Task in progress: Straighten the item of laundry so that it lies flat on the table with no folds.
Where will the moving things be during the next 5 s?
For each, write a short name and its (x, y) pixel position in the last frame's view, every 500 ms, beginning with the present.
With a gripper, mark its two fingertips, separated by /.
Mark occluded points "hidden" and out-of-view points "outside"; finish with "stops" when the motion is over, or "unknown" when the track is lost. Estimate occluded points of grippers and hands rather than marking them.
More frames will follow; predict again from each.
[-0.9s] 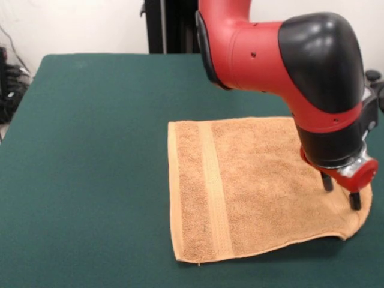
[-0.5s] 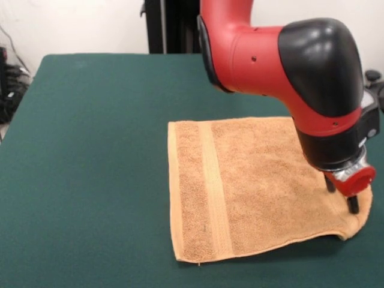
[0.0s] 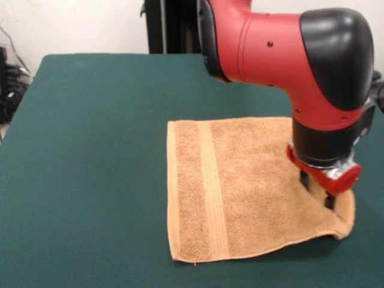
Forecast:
orange towel: (256, 184) (223, 185) (183, 183) (182, 184) (194, 194) (219, 215) (234, 230) stops
gripper: (327, 214)/(309, 197) (282, 219)/(264, 201) (230, 221)/(215, 203) (229, 224)/(215, 206) (254, 234)/(239, 216) (303, 267)/(284, 247) outside/(303, 271) (316, 278)/(297, 256) (265, 180)/(248, 159) (198, 85)/(184, 64) (97, 3)/outside

